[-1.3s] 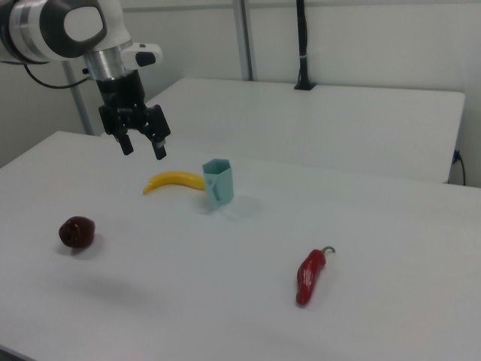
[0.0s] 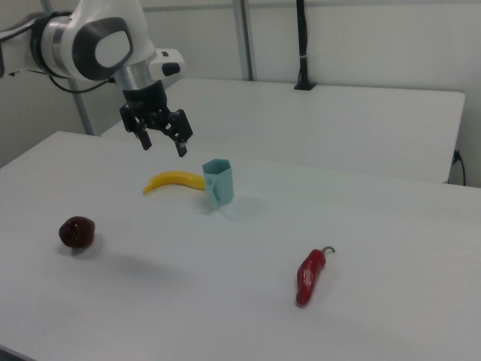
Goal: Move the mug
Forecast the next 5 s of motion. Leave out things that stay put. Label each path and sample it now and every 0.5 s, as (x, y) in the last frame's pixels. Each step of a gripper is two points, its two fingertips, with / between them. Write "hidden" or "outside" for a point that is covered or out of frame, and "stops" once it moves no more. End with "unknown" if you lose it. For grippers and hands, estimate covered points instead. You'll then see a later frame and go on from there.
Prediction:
teal mug: (218, 182) (218, 182) (218, 182) (218, 182) (219, 176) (221, 167) (213, 174) (193, 198) (175, 220) (173, 227) (172, 234)
gripper: (182, 155)/(150, 149) (206, 168)/(175, 162) (221, 187)/(192, 184) (222, 200)/(196, 197) (220, 199)/(207, 197) (219, 185)/(212, 185) (210, 175)/(203, 174) (180, 207)/(172, 205) (168, 234)/(161, 232) (169, 243)/(162, 241) (165, 255)/(144, 249)

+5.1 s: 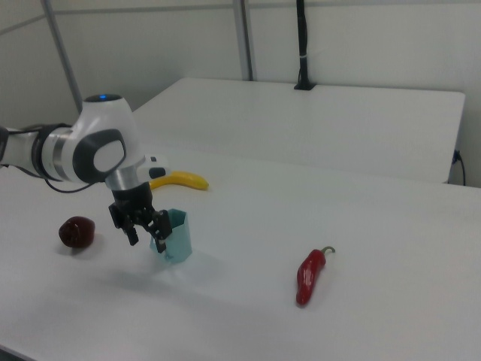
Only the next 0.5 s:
gripper: (162, 250)/(137, 244) (157, 183)/(126, 178)

